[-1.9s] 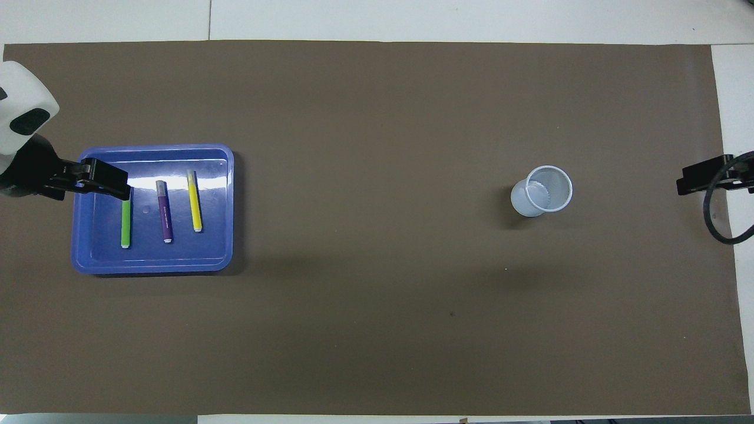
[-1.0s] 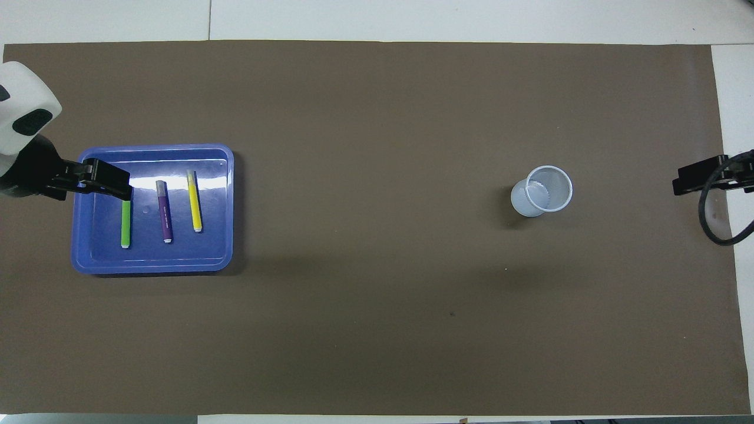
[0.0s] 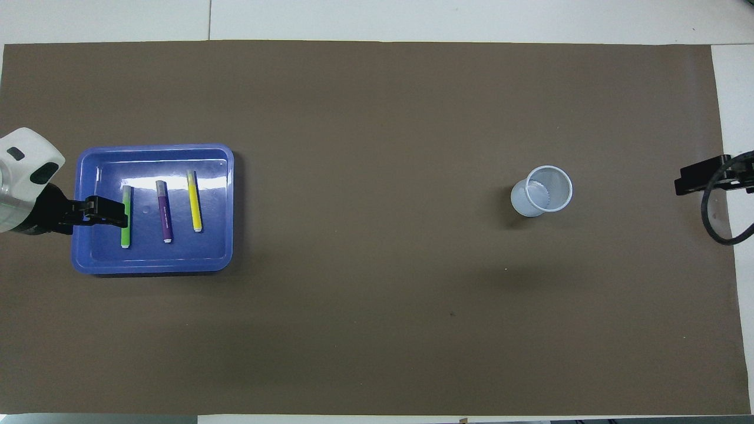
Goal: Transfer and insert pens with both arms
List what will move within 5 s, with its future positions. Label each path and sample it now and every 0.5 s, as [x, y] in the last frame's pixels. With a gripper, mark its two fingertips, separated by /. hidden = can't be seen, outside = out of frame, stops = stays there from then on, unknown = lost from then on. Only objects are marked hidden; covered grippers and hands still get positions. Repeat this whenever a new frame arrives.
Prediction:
green pen: [126, 217] [126, 217] [126, 217] [126, 217] [126, 217] [124, 216] [139, 212] [195, 200] [275, 192] [365, 198] [414, 216]
robot's left gripper: [121, 220]/[69, 226] [140, 216]/[96, 216] [142, 215]/[104, 214] [140, 208]/[110, 206] [129, 203]/[122, 203] [128, 202]/[121, 202] [147, 195]/[140, 197] [198, 183]/[192, 190] [272, 184]/[269, 193] [360, 188]/[359, 198] [398, 215]/[400, 225]
robot's right gripper: [747, 185]/[682, 187] [747, 185]/[682, 187] [745, 187]/[680, 189] [746, 189]/[680, 191] [751, 190]/[685, 191] [748, 196]/[684, 189] [730, 193]/[669, 187] [689, 203]/[634, 191] [621, 218]/[570, 190] [550, 234]/[503, 196] [504, 248]/[451, 218]

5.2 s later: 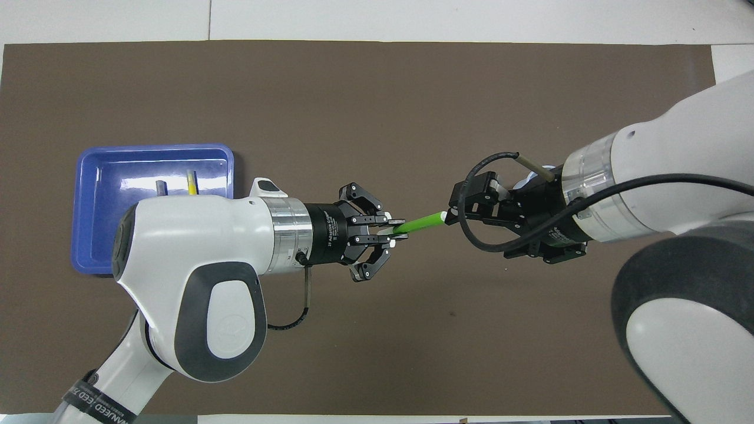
green pen: [417, 225] [423, 228] [424, 228] [424, 228] [424, 228] [423, 227] [423, 227] [423, 227] [424, 224] [502, 217] [554, 197]
robot's left gripper: [401, 223]/[403, 233] [407, 226]/[409, 236] [408, 227]/[410, 237] [408, 227]/[410, 237] [408, 226]/[410, 237] [407, 225]/[409, 236] [407, 225]/[409, 235] [407, 225]/[409, 235] [406, 220]/[409, 237] [388, 194]/[400, 252] [364, 180]/[372, 238]
robot's right gripper: [504, 247]/[451, 216] [475, 232]/[432, 197] [465, 246]/[431, 219] [460, 230]/[434, 207] [455, 230]/[434, 211] [450, 233]/[431, 218] [450, 234]/[432, 219] [445, 229]/[437, 223] [457, 222]/[449, 216] [540, 210]/[532, 209] [584, 189]/[575, 192]

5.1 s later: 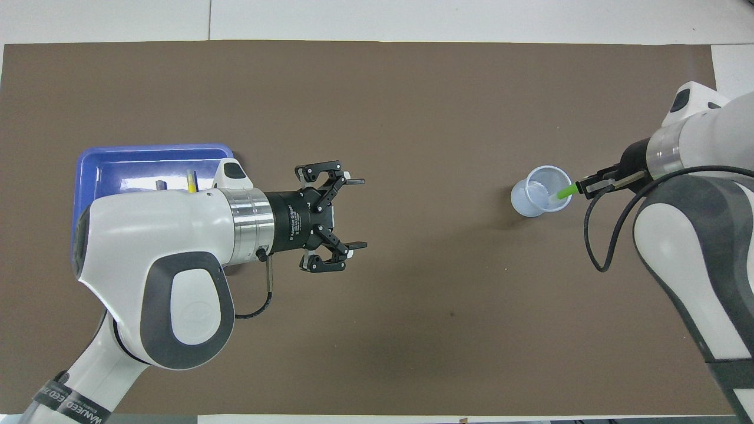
green pen: [568, 191] [566, 192] [560, 197] [554, 201] [553, 203] [553, 203] [553, 203] [553, 203] hidden hidden hidden
purple pen: [164, 212] [164, 212] [164, 212] [164, 212] [164, 212] [164, 212] [164, 212] [164, 212] [163, 212] [160, 210] [183, 210]
robot's left gripper: [360, 181]/[363, 239] [318, 188]/[302, 238] [228, 185]/[203, 226] [180, 198]/[140, 217] [173, 200]/[131, 206] [176, 197]/[136, 201] [179, 200]/[148, 202] [169, 197]/[157, 198] [167, 197]/[159, 198] [161, 198]/[154, 200] [180, 196]/[174, 202]
robot's right gripper: [589, 183]/[580, 186] [581, 184]/[573, 187] [578, 189]/[570, 192] [570, 194]/[563, 198] [570, 197]/[562, 200] [586, 191]/[553, 206] [573, 171]/[531, 185] [494, 191]/[453, 178] [438, 197]/[399, 170] [422, 201]/[386, 168] [405, 206]/[374, 167]

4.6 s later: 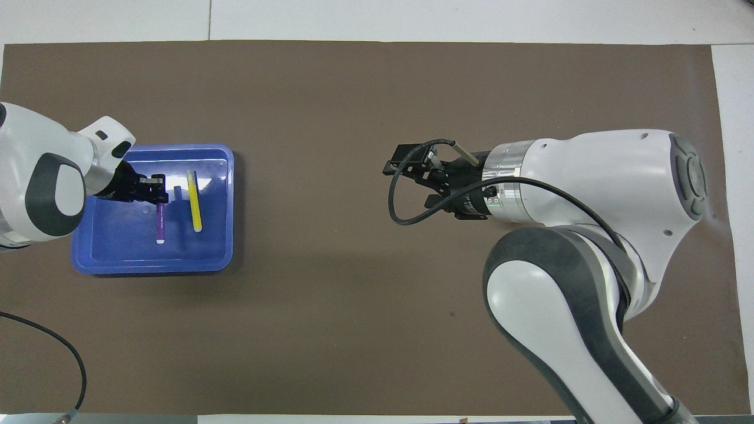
purple pen: [159, 210] [189, 209] [224, 205] [262, 216] [291, 224] [298, 226] [299, 226] [305, 228] [380, 210] [454, 186] [517, 178]
robot's left gripper: [161, 197]/[154, 200] [188, 195]/[183, 202] [256, 203]/[252, 212] [280, 213]/[278, 223] [288, 219]/[286, 229] [291, 219]/[290, 229] [292, 219]/[291, 229] [293, 218]/[291, 230] [280, 188]/[276, 244] [260, 180]/[251, 236] [250, 192]/[227, 238]
robot's right gripper: [419, 202]/[384, 168] [399, 206]/[367, 167] [346, 226]/[310, 189] [340, 236]/[302, 208] [339, 234]/[303, 212] [333, 235]/[303, 218] [323, 229]/[312, 223] [322, 229]/[314, 224] [401, 211]/[391, 208] [546, 161]/[537, 165] [563, 165]/[555, 170]

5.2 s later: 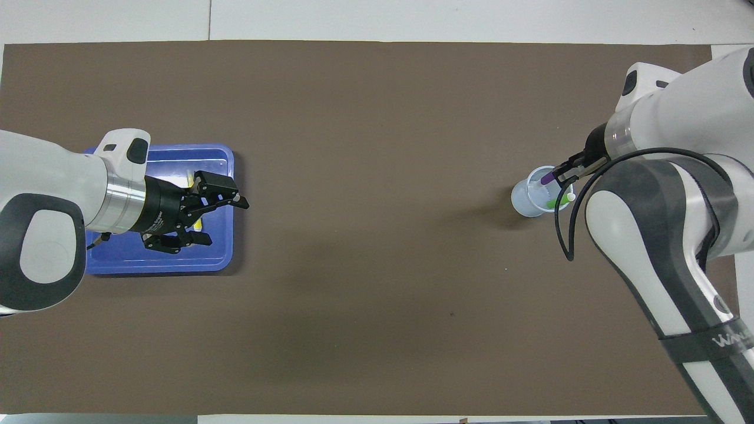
purple pen: [550, 178] [547, 182] [545, 190] [541, 196] [539, 198] [539, 200] [538, 201] [537, 201] [537, 201] [537, 201] hidden
yellow pen: [194, 201] [194, 201] [194, 201] [194, 201] [194, 201] [193, 201] [190, 199] [189, 199] [203, 197] [236, 198] [282, 213]
robot's left gripper: [244, 201]/[212, 237] [219, 214]/[173, 225] [216, 205]/[171, 208] [210, 195]/[168, 198] [208, 192]/[175, 195] [200, 192]/[188, 193] [193, 190]/[186, 190] [190, 188]/[183, 189] [207, 182]/[200, 188] [244, 183]/[240, 192] [285, 207]/[282, 217]
robot's right gripper: [566, 167]/[558, 172] [562, 172]/[554, 177] [562, 182]/[554, 187] [554, 191]/[547, 196] [553, 192]/[546, 197] [554, 191]/[543, 199] [567, 183]/[536, 203] [564, 168]/[532, 188] [484, 182]/[449, 180] [426, 188]/[392, 166] [401, 200]/[366, 173]

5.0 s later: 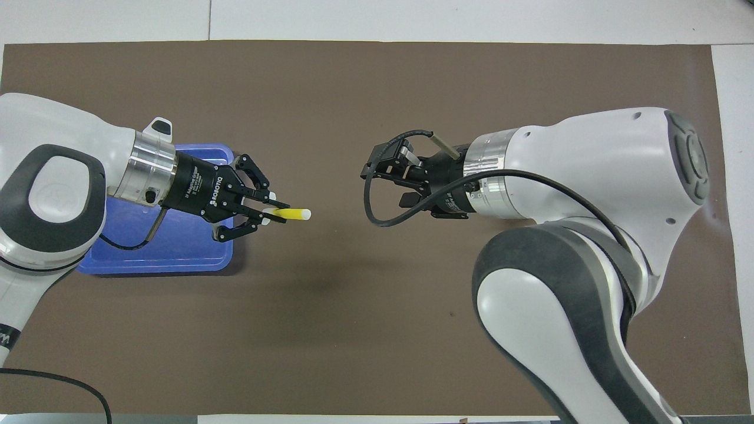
yellow pen: [283, 213] [312, 229] [317, 231] [316, 227] [316, 227] [326, 224] [411, 198] [534, 147] [552, 156] [557, 171] [556, 185]
robot's left gripper: [285, 208]/[283, 217] [315, 225]/[314, 235] [315, 221]/[314, 231] [314, 221]/[314, 232] [314, 221]/[313, 231] [315, 208]/[314, 237] [304, 188]/[304, 247] [284, 186]/[278, 242] [265, 210]/[237, 253] [221, 225]/[177, 250] [180, 216]/[127, 230]
robot's right gripper: [400, 200]/[365, 174] [364, 215]/[327, 193] [355, 229]/[321, 211] [352, 230]/[322, 215] [334, 232]/[325, 228] [344, 229]/[335, 225] [466, 180]/[457, 180] [554, 143]/[545, 146] [571, 152]/[563, 156] [577, 171]/[569, 175] [575, 178]/[567, 182]

